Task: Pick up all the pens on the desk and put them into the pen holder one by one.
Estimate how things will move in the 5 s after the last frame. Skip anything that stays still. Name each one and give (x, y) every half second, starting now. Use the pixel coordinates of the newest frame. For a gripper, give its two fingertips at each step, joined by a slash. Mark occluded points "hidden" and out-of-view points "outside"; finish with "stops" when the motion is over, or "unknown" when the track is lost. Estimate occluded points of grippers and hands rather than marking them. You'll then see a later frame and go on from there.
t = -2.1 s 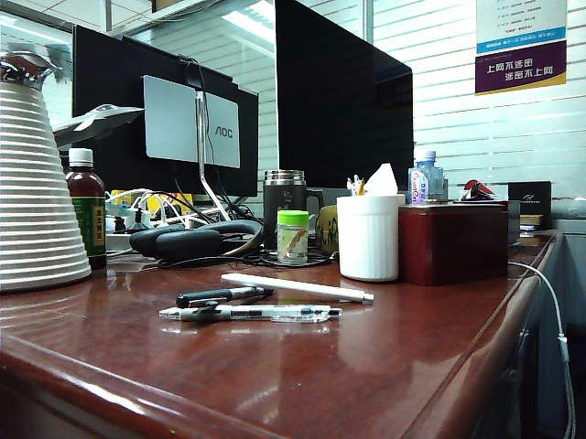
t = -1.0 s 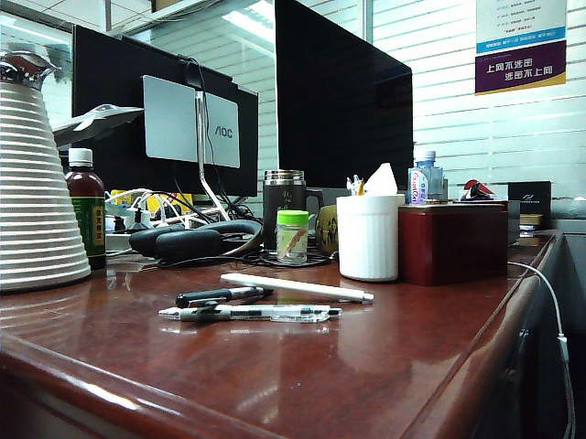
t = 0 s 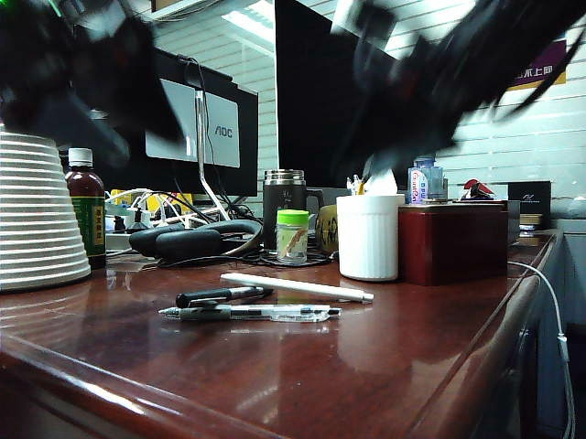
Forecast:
white pen: (297, 287) (297, 287) (297, 287) (296, 284) (296, 249) (320, 76) (364, 81) (359, 136) (359, 170) (352, 202) (352, 202)
robot's left gripper: (124, 147)/(182, 137) (110, 193)/(170, 193) (98, 207)/(158, 209) (85, 221)/(145, 224) (85, 221)/(145, 225) (139, 164)/(201, 150) (174, 142)/(234, 125) (174, 180)/(234, 167) (167, 196)/(227, 185) (164, 201)/(225, 190) (182, 225)/(243, 212)
robot's right gripper: (341, 163)/(374, 169) (304, 260)/(326, 247) (274, 286)/(296, 267) (277, 304)/(291, 290) (268, 259)/(272, 258) (321, 35)/(326, 36) (351, 89)/(355, 91) (351, 152)/(356, 153) (351, 170)/(360, 172) (342, 152)/(361, 156) (358, 38)/(376, 50)

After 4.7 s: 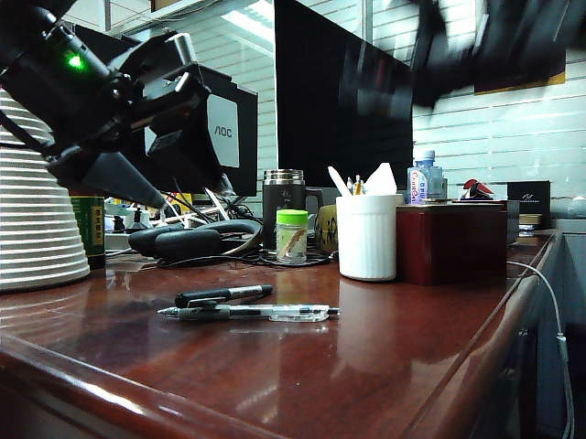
black capped pen: (224, 295) (224, 295) (227, 295) (230, 295) (239, 284) (278, 220) (332, 142) (357, 126) (371, 140) (368, 182) (367, 200)
robot's left gripper: (167, 205)/(228, 191) (184, 249)/(250, 234) (229, 290)/(298, 268) (228, 300)/(296, 291) (254, 306)/(259, 305) (296, 243)/(300, 241) (344, 56)/(348, 53) (358, 113)/(360, 111) (378, 136)/(381, 134) (378, 163)/(381, 161) (368, 68)/(397, 42)
robot's right gripper: (342, 86)/(360, 93) (368, 78)/(386, 92) (373, 95)/(391, 109) (373, 94)/(391, 108) (373, 95)/(391, 108) (376, 95)/(393, 107) (453, 50)/(470, 53) (484, 41)/(500, 42) (487, 48)/(504, 48) (487, 61)/(504, 62) (484, 62)/(501, 63)

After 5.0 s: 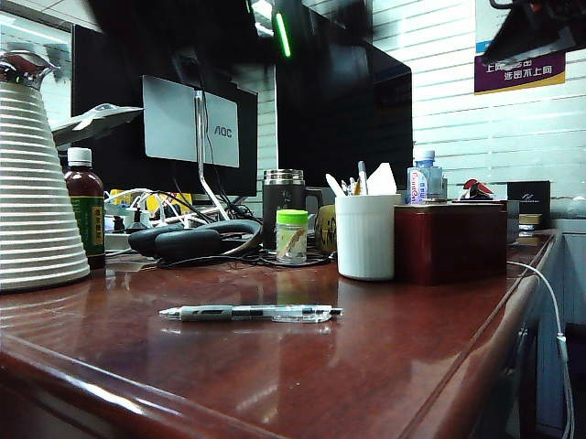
clear pen with grey grip: (252, 313) (252, 313) (252, 313) (252, 313) (276, 257) (313, 152) (354, 122) (366, 157) (351, 185) (347, 190) (347, 190)
robot's left gripper: (364, 54)/(396, 23) (193, 135)/(235, 117) (85, 276)/(126, 275) (127, 286)/(174, 283) (122, 284)/(169, 284) (157, 256)/(204, 255) (255, 125)/(300, 111) (265, 162)/(309, 153) (265, 165)/(309, 157) (269, 113)/(277, 111) outside
robot's right gripper: (482, 61)/(498, 62) (326, 130)/(351, 138) (266, 302)/(285, 286) (244, 325)/(263, 306) (242, 327)/(245, 325) (296, 141)/(300, 142) (374, 69)/(377, 71) (362, 159)/(365, 161) (356, 162)/(369, 167) (360, 78)/(360, 78) outside

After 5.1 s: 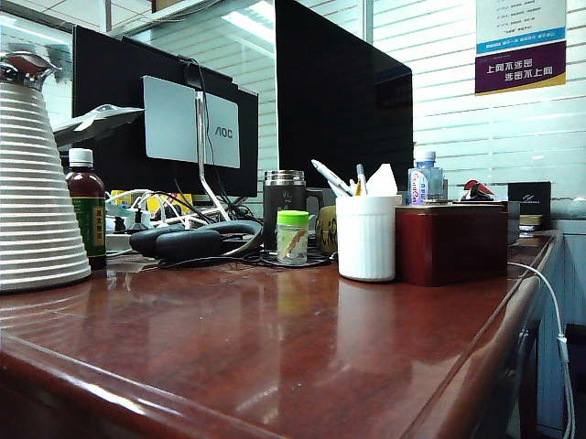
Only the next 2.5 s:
robot's left gripper: outside outside (0, 167)/(1, 167) (4, 203)/(5, 203) outside outside

